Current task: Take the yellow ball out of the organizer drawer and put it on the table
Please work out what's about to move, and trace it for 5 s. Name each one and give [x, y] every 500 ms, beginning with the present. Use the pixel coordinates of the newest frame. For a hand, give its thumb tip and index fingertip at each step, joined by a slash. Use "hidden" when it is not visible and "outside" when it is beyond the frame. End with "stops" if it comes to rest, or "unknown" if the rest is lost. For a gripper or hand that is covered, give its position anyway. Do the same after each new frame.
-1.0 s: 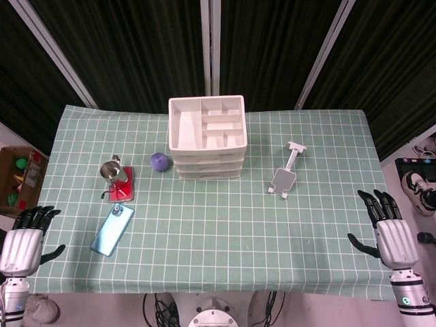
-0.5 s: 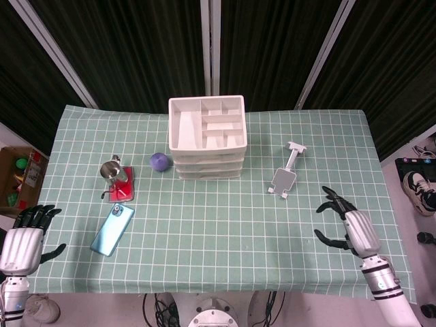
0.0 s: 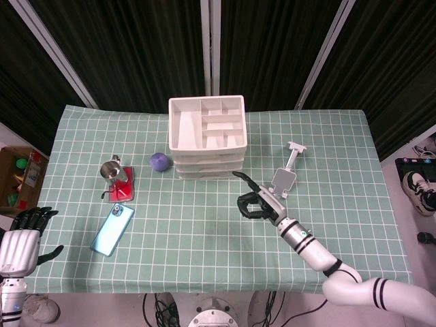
clear plastic drawer: [208, 150] [208, 150] [204, 150] [202, 152] [203, 159] [203, 159] [203, 161] [204, 168] [206, 176] [207, 180] [207, 180]
small yellow ball: hidden hidden hidden hidden hidden hidden hidden [191, 163] [193, 174] [193, 178] [193, 178]
small red cap: hidden hidden hidden hidden [182, 155] [182, 155] [182, 158] [183, 166] [185, 179] [186, 184] [185, 185]
left robot hand: [63, 247]/[58, 212] [60, 245]/[54, 211] [58, 246]/[51, 211] [57, 247]/[51, 213] [56, 247]/[50, 213] [57, 247]/[50, 213] [56, 248]/[49, 214] [56, 248]/[48, 214] [57, 247]/[50, 214] [55, 248]/[47, 214] [51, 252]/[42, 218]
right robot hand: [243, 214]/[233, 172] [211, 202]/[202, 161] [205, 198]/[194, 160] [204, 200]/[191, 163] [206, 208]/[200, 176] [217, 210]/[208, 172] [219, 193]/[212, 164] [222, 198]/[213, 177] [229, 211]/[217, 189] [235, 213]/[217, 184] [223, 195]/[201, 173]

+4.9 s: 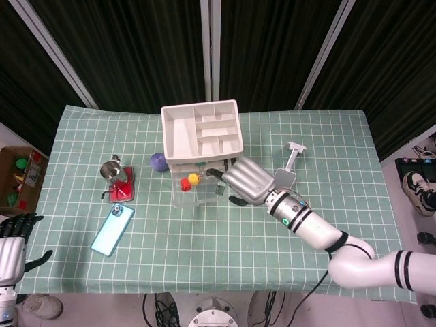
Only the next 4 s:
small yellow ball: [193, 178] hidden hidden hidden hidden hidden hidden [210, 243] [211, 243]
left robot hand: [52, 251]/[43, 217] [48, 253]/[38, 219] [48, 253]/[38, 219] [48, 253]/[37, 220] [49, 252]/[38, 219] [53, 251]/[43, 217] [54, 253]/[46, 219] [56, 251]/[48, 217] [66, 246]/[61, 213]
right robot hand: [230, 198]/[207, 174] [195, 184]/[174, 169] [193, 183]/[177, 172] [192, 182]/[178, 172] [200, 189]/[184, 178] [215, 218]/[197, 208] [214, 248]/[199, 243] [222, 241]/[197, 223] [325, 225]/[320, 187]

